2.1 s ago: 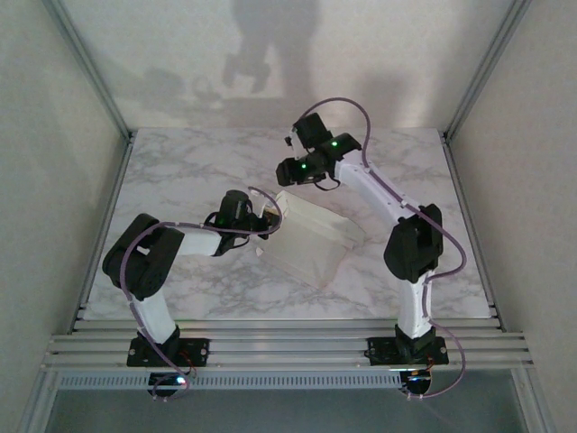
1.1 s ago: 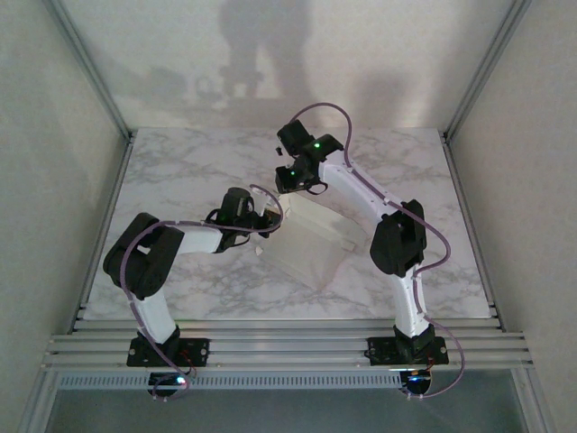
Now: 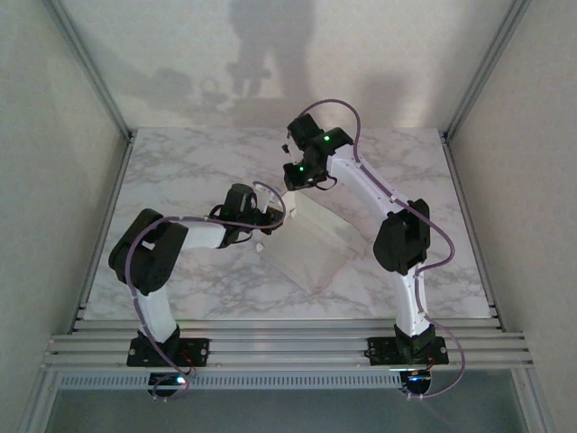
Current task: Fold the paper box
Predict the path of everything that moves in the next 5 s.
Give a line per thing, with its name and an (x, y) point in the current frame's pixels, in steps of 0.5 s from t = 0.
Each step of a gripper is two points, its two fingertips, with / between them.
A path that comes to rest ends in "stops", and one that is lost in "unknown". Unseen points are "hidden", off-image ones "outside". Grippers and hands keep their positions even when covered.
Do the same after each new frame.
pink and white paper box: (312, 241) (312, 241) (313, 241) (314, 241) (317, 239) (320, 235) stops
robot's left gripper: (282, 214)/(285, 216) (283, 214)/(285, 215) (283, 214)/(285, 215) (284, 215)/(287, 217) (285, 216)/(288, 218) (287, 217)/(290, 219) (287, 219)/(289, 220) (284, 203)/(292, 206) (290, 181)/(299, 184) (297, 182)/(306, 184) (304, 181)/(308, 182)
robot's right gripper: (292, 187)/(296, 186) (292, 191)/(294, 190) (291, 193)/(294, 193) (292, 192)/(294, 192) (292, 193)/(294, 193) (295, 183)/(298, 182) (293, 178)/(297, 177) (308, 193)/(316, 193) (315, 241)/(319, 242) (305, 255)/(308, 256) (302, 256)/(305, 256)

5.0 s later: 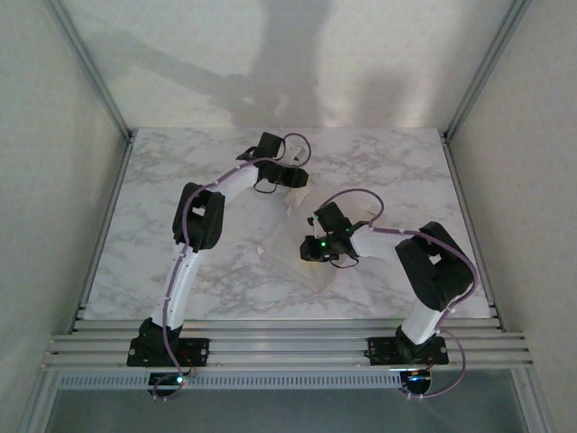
pink and white paper box: (321, 231) (318, 230) (316, 229) (316, 230) (316, 230) (321, 237) (328, 244) (328, 244) (328, 244) (326, 240) (324, 234)
robot's left gripper: (303, 181)/(309, 182) (303, 182)/(303, 182) (297, 181)/(298, 182) (287, 186)/(289, 187) (290, 170)/(292, 171) (281, 174)/(291, 177) (281, 191)/(289, 192) (286, 201)/(294, 201) (295, 203)/(297, 203) (295, 204)/(296, 204) (297, 187)/(297, 187)
robot's right gripper: (302, 256)/(305, 256) (301, 256)/(303, 256) (300, 256)/(302, 256) (300, 255)/(301, 256) (299, 255)/(301, 255) (304, 263)/(307, 262) (312, 268)/(320, 266) (313, 269)/(322, 268) (314, 271)/(322, 270) (316, 274)/(321, 274) (311, 277)/(314, 277)

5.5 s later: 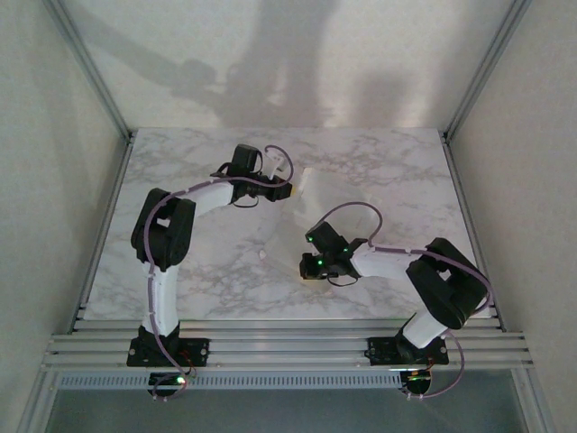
pink and white paper box: (321, 228) (323, 225) (319, 227) (316, 227) (311, 228) (306, 230) (303, 232) (302, 233) (301, 235) (299, 237) (296, 240)
robot's left gripper: (295, 191)/(295, 191) (295, 179)/(295, 179) (291, 187)/(291, 187) (286, 191)/(287, 191) (283, 197)/(284, 197) (276, 201)/(276, 201) (268, 207)/(268, 207) (265, 210)/(266, 211) (261, 212)/(262, 213) stops
robot's right gripper: (303, 272)/(304, 272) (301, 271)/(301, 271) (301, 271)/(301, 271) (300, 271)/(300, 271) (296, 270)/(296, 270) (295, 271)/(295, 271) (294, 271)/(294, 271) (293, 271)/(293, 271) (294, 271)/(294, 271) (293, 271)/(293, 271) (287, 274)/(287, 274)

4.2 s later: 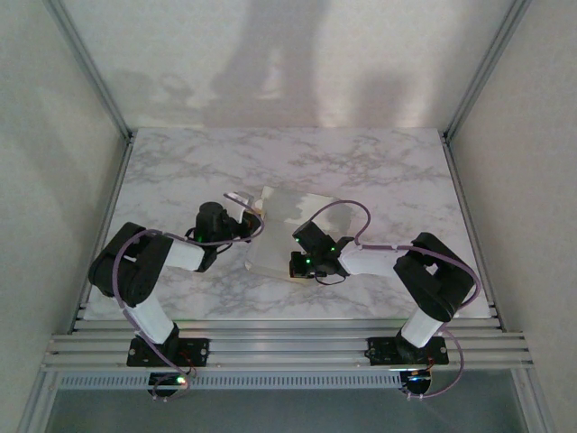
pink and white paper box: (300, 235) (298, 238) (295, 242) (295, 242) (295, 243) (294, 243) (294, 244) (293, 244) (293, 244) (293, 245) (289, 248)
robot's right gripper: (294, 271)/(294, 271) (291, 272)/(291, 272) (284, 276)/(284, 276) (284, 276)/(285, 276) (285, 275)/(286, 275) (283, 257)/(287, 256) (284, 172)/(293, 172) (272, 185)/(282, 185) (267, 188)/(277, 189) (261, 193)/(272, 193) (257, 200)/(268, 200)

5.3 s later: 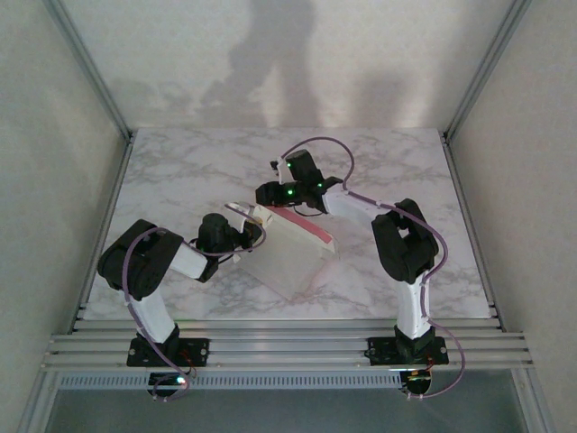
robot's left gripper: (261, 223)/(263, 224) (261, 224)/(263, 225) (255, 219)/(263, 224) (238, 218)/(247, 220) (246, 223)/(255, 226) (254, 220)/(261, 224) (264, 217)/(271, 221) (272, 217)/(276, 219) (275, 215)/(276, 216) (275, 213)/(276, 213) (270, 214)/(274, 216)
robot's right gripper: (257, 199)/(266, 199) (261, 201)/(268, 201) (263, 201)/(269, 201) (263, 201)/(269, 201) (263, 201)/(270, 202) (264, 201)/(270, 202) (264, 201)/(270, 202) (265, 201)/(271, 202) (267, 199)/(274, 201) (273, 198)/(282, 200) (280, 193)/(292, 197)

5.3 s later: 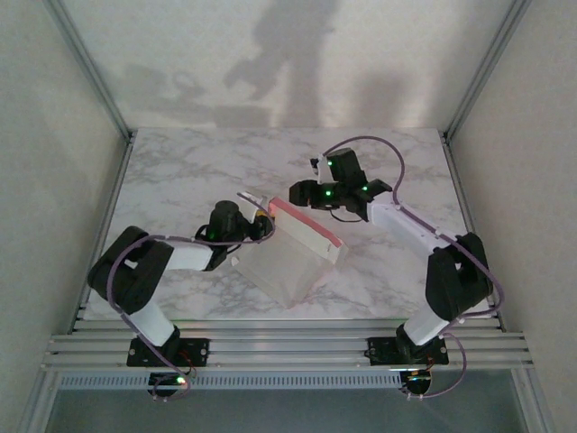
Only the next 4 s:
pink and white paper box: (290, 253) (290, 253) (290, 253) (300, 250) (313, 240) (316, 236) (314, 234) (311, 233) (306, 236)
robot's left gripper: (265, 212)/(274, 216) (259, 216)/(283, 225) (275, 263)/(296, 270) (287, 275)/(306, 279) (303, 262)/(319, 259) (301, 255)/(315, 248) (301, 250)/(317, 243) (296, 245)/(314, 242) (290, 249)/(305, 244)
robot's right gripper: (290, 197)/(303, 199) (313, 217)/(335, 220) (319, 227)/(347, 232) (320, 230)/(348, 236) (332, 227)/(360, 232) (336, 238)/(362, 247) (335, 231)/(356, 246) (335, 230)/(354, 245) (332, 226)/(352, 238)

